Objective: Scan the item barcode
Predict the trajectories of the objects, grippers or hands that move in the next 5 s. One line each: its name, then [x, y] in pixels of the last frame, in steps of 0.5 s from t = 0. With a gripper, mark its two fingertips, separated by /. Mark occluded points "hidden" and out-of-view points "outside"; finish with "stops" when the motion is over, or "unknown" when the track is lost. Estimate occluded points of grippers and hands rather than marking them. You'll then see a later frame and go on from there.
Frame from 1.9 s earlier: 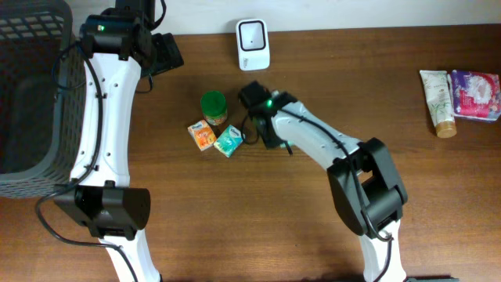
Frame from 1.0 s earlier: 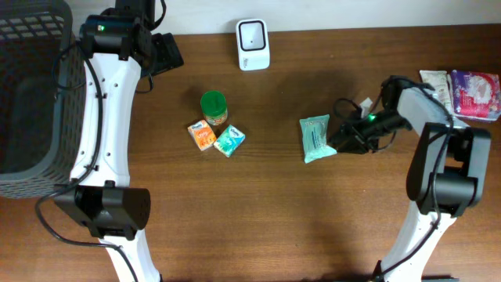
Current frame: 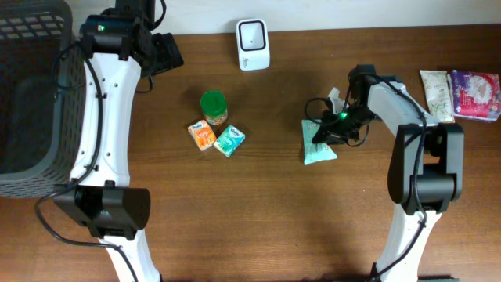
mint green pouch: [317, 142] [307, 131] [296, 121] [286, 95] [269, 69] [252, 43] [432, 101] [482, 139] [488, 152] stops
robot's right gripper: [317, 143]/[318, 143] [295, 119]/[295, 119] [294, 117]/[294, 117] [283, 73]/[284, 74] [261, 32]/[261, 32] [259, 46]/[259, 46] [442, 84]/[442, 85] [491, 127]/[495, 134] [449, 96]/[452, 103] [284, 91]/[301, 95] [227, 128]/[238, 127]

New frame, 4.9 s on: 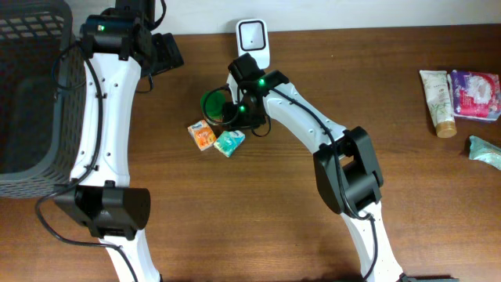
small teal tissue pack: [229, 141] [229, 146] [229, 148] [230, 149] [231, 150] [228, 159] [228, 161] [238, 142] [260, 109] [280, 84] [278, 85]
robot's right gripper: [224, 127]/[236, 126] [250, 169]/[251, 169] [229, 123]/[237, 122] [241, 164]/[241, 164] [231, 126]/[243, 124] [232, 155]/[245, 154] [228, 150]/[243, 147] [229, 164]/[229, 164] [276, 99]/[276, 99] [283, 85]/[283, 85] [281, 86]/[281, 86]

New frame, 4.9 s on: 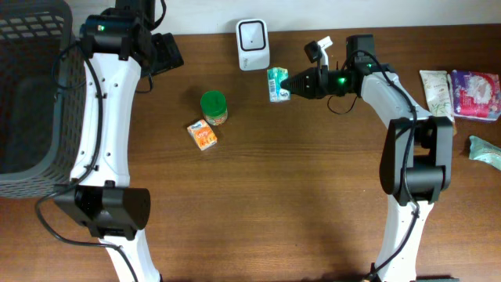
small teal tissue pack: [278, 85] hidden hidden hidden [464, 104] [471, 131] stops
robot's left gripper: [129, 77]/[169, 61] [129, 77]/[169, 61] [129, 77]/[169, 61] [129, 77]/[169, 61] [129, 77]/[169, 61] [129, 77]/[169, 61] [129, 77]/[169, 61] [129, 77]/[169, 61] [168, 99]/[208, 88] [192, 80]/[227, 76] [203, 97]/[237, 99]
robot's right gripper: [281, 86]/[281, 86] [301, 105]/[301, 105] [263, 21]/[263, 21] [289, 34]/[289, 34] [477, 103]/[477, 103] [479, 118]/[489, 130] [411, 71]/[430, 89] [344, 74]/[379, 87] stops

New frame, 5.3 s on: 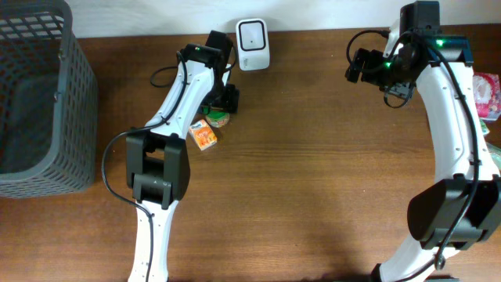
jar with green lid: [216, 110] [238, 119] [277, 127] [279, 128] [279, 128] [280, 128] [280, 130] [285, 136] [288, 139] [291, 142] [293, 145]
robot's left gripper: [204, 109]/[231, 111] [225, 121]/[246, 114] [266, 139]/[295, 119] [219, 87]/[253, 64] [137, 88]/[170, 69] stops
robot's right gripper: [346, 75]/[381, 87] [346, 75]/[381, 87] [346, 75]/[381, 87] [346, 75]/[381, 87] [322, 67]/[351, 85] [271, 103]/[294, 129] [275, 117]/[296, 138] [280, 129]/[299, 142] [282, 123]/[302, 133] [277, 129]/[313, 132] [277, 146]/[310, 140]

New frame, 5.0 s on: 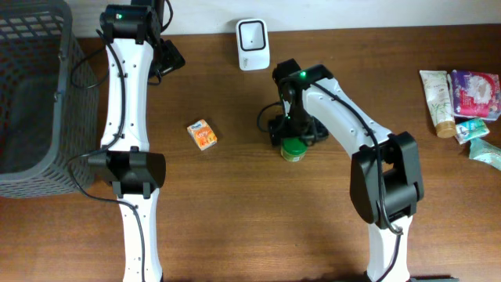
jar with green lid: [294, 145] [290, 130] [281, 94] [276, 72] hidden hidden [470, 137] [460, 146] [461, 146] [462, 146] hidden
robot's left gripper: [136, 88]/[170, 69] [136, 88]/[170, 69] [136, 88]/[170, 69] [136, 88]/[170, 69] [136, 88]/[170, 69] [136, 88]/[170, 69] [136, 88]/[170, 69] [136, 88]/[170, 69] [136, 88]/[170, 69] [156, 89]/[190, 70] [213, 116]/[248, 108]
robot's right gripper: [277, 146]/[310, 142] [282, 145]/[310, 147] [283, 137]/[302, 139] [252, 27]/[270, 29] [253, 21]/[271, 23] [376, 53]/[395, 62] [462, 128]/[478, 146] [455, 131]/[473, 156] [400, 77]/[428, 103] [316, 83]/[354, 85] [357, 77]/[396, 84]

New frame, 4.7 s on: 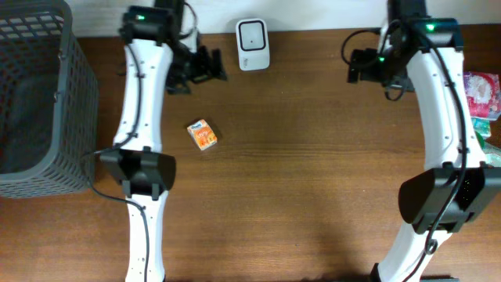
small orange tissue pack: [202, 135] [202, 135] [202, 135] [191, 122] [202, 126] [217, 136] [209, 132] [213, 129] [243, 141] stops
robot's left gripper: [193, 90]/[227, 78] [178, 135]/[215, 126] [193, 133]/[203, 127] [199, 136]/[199, 136] [206, 126]/[208, 127] [227, 128]/[242, 128] [218, 145]/[225, 143] [207, 117]/[207, 117] [253, 142]/[267, 146] [162, 96]/[199, 89] [158, 96]/[194, 88]
robot's right gripper: [350, 77]/[389, 84] [357, 77]/[396, 84] [356, 77]/[396, 84] [356, 77]/[396, 84] [356, 77]/[395, 84] [356, 77]/[395, 84] [356, 78]/[395, 85] [356, 78]/[395, 85] [356, 78]/[395, 85] [340, 68]/[376, 77] [247, 136]/[262, 144]

